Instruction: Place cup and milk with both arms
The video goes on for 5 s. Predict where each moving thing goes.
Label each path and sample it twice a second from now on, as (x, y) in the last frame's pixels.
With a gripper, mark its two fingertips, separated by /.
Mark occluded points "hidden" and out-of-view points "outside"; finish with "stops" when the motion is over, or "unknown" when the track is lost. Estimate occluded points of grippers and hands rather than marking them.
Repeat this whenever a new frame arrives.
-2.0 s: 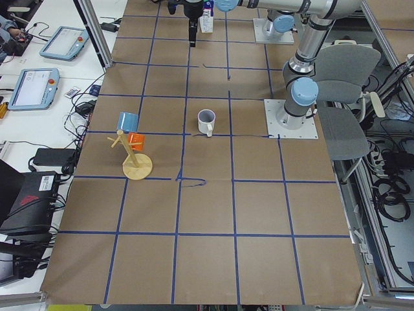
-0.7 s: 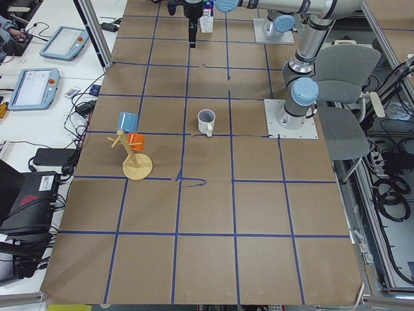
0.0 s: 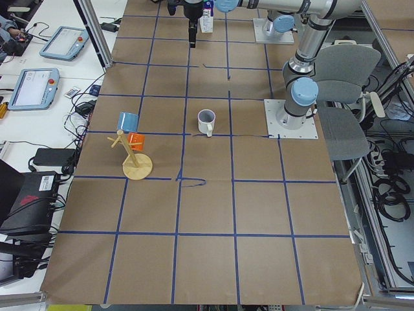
white mug: (206, 122) (206, 122) (206, 122) (206, 122) (206, 122) (205, 122) (204, 118) (199, 100) (201, 74) (203, 58) (204, 60)
robot's left gripper: (193, 48)/(194, 35) (193, 48)/(194, 35) (193, 49)/(194, 36) (195, 81)/(196, 67) (205, 113)/(206, 100) (208, 119)/(209, 109) (206, 114)/(206, 113) (200, 94)/(200, 93) (203, 64)/(203, 64) (205, 51)/(204, 50) (205, 56)/(205, 51)
robot's right gripper: outside outside outside outside outside outside (204, 2)/outside (207, 5)/outside (205, 6)/outside stops

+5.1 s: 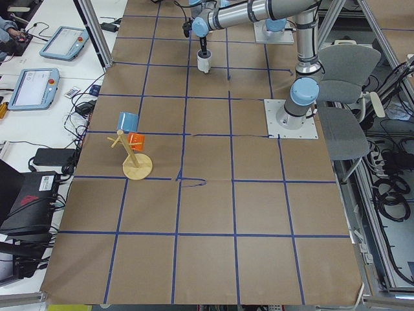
blue and white milk carton: (206, 16) (205, 15) (203, 18) (200, 22) (198, 27) (199, 32) (200, 37) (200, 39) stops
robot's left gripper: (205, 56)/(205, 50) (196, 46)/(195, 34) (195, 34)/(196, 21) (201, 48)/(202, 35) (196, 51)/(197, 37) stops
robot's right gripper: (205, 8)/(204, 2) (204, 7)/(204, 4) (202, 4)/(202, 1) (200, 5)/(201, 2) (195, 16)/(196, 13) (195, 25)/(195, 22) (198, 29)/(198, 26) (199, 32)/(199, 29) stops

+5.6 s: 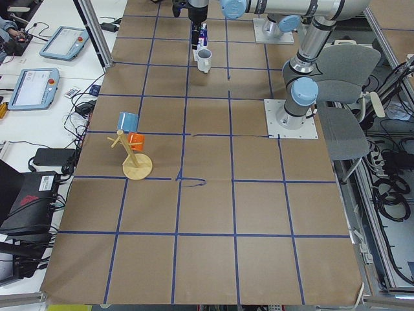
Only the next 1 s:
robot's right gripper: (194, 19)/(194, 11) outside outside

